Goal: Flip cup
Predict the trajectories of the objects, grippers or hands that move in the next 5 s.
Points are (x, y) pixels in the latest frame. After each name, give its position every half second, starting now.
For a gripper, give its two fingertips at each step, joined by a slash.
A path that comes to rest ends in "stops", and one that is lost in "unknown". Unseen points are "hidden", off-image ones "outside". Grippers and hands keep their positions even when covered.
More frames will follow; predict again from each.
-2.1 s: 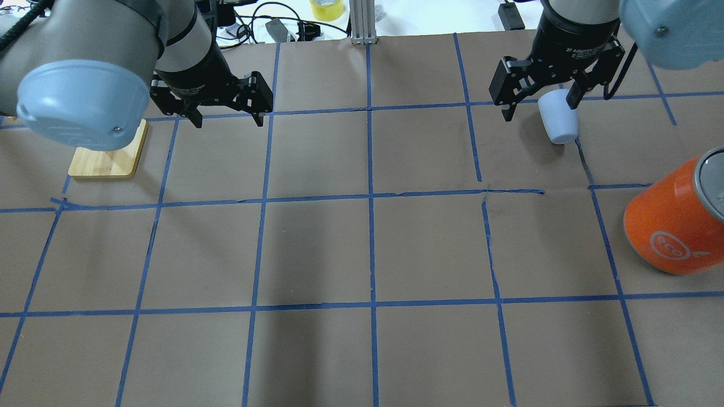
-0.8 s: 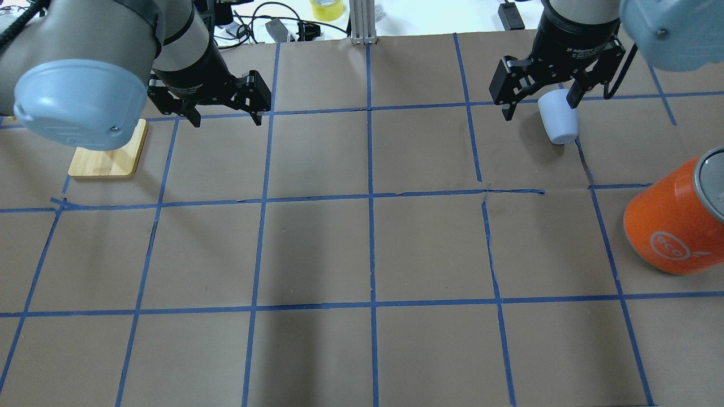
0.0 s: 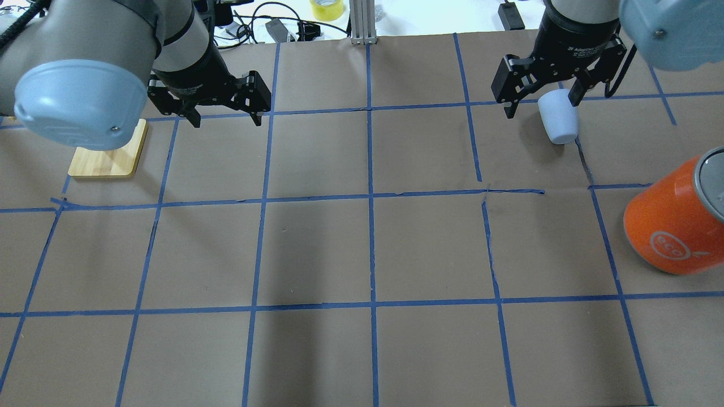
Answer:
pale blue cup: (558, 116) (558, 116) (558, 116) (558, 116) (558, 116) (558, 116) (559, 116) (566, 112) (536, 93) (435, 98) (372, 126)
robot's right gripper: (511, 111)/(570, 100) (506, 91)/(563, 82) (521, 94)/(572, 88) (534, 93)/(578, 88) (539, 104)/(580, 100) (546, 117)/(586, 115) (543, 124)/(582, 122) (554, 121)/(586, 116) (524, 102)/(554, 90) (432, 116)/(453, 93) (373, 148)/(383, 119)

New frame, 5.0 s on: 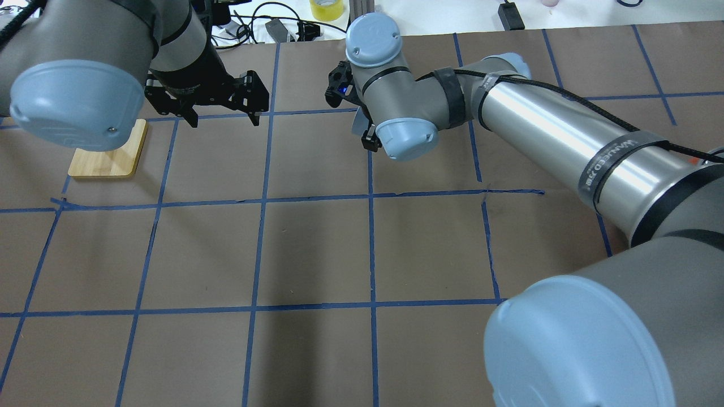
pale blue cup: (374, 123) (348, 149) (335, 160) (329, 166) (323, 172) stops
robot's left gripper: (199, 123)/(255, 120) (199, 123)/(255, 120) (199, 123)/(255, 120) (199, 123)/(255, 120) (199, 123)/(255, 120) (197, 122)/(253, 123) (184, 118)/(237, 121) (195, 126)/(240, 122) (218, 145)/(253, 133) (249, 159)/(274, 141) (278, 164)/(295, 148)
robot's right gripper: (375, 147)/(386, 118) (351, 167)/(352, 138) (340, 176)/(338, 147) (337, 184)/(335, 157) (333, 186)/(331, 154) (345, 180)/(346, 145) (413, 134)/(422, 97) (484, 120)/(513, 91) (527, 111)/(576, 92) (528, 110)/(586, 98) (483, 106)/(541, 96)

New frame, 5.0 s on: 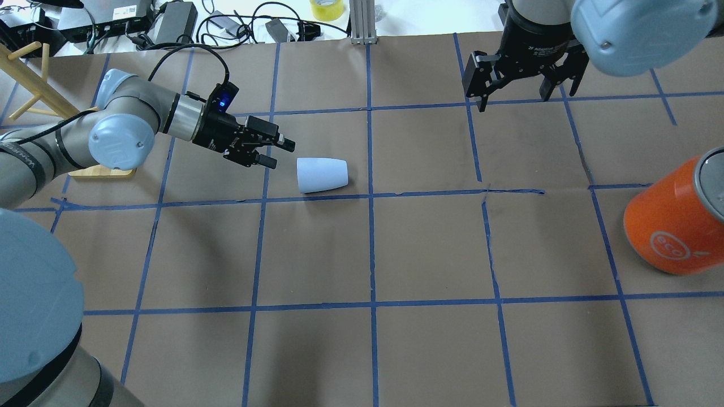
pale blue cup: (322, 175) (322, 175) (323, 174) (326, 170) (324, 163) (307, 133) (252, 116) (206, 117) stops
robot's left gripper: (277, 164)/(294, 147) (299, 165)/(309, 148) (313, 164)/(320, 147) (321, 156)/(322, 154) (320, 150)/(321, 149) (306, 117)/(306, 115) (262, 99)/(263, 98) (216, 109)/(218, 109) (219, 113)/(222, 114) (225, 106)/(228, 107) (217, 114)/(219, 114)
robot's right gripper: (483, 106)/(541, 97) (492, 96)/(551, 88) (515, 91)/(576, 84) (526, 106)/(590, 100) (521, 114)/(585, 109) (518, 114)/(581, 110) (516, 114)/(578, 110) (521, 114)/(585, 109) stops

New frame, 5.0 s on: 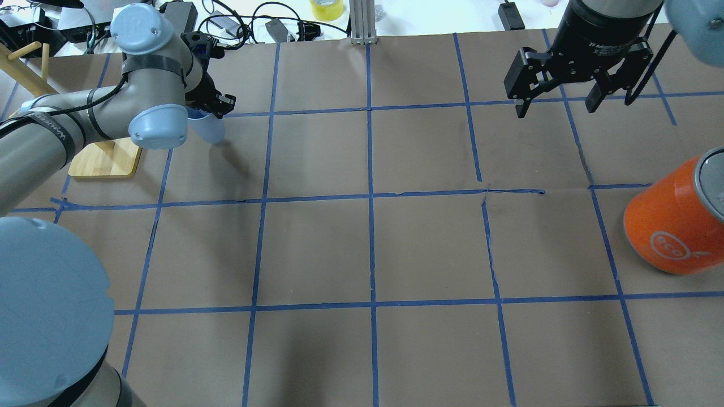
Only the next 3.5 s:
robot's left gripper: (217, 113)/(219, 114) (218, 118)/(220, 119) (204, 115)/(229, 119) (168, 93)/(213, 100) (127, 92)/(181, 100) (122, 102)/(179, 109) (167, 108)/(224, 105) (174, 103)/(232, 99)

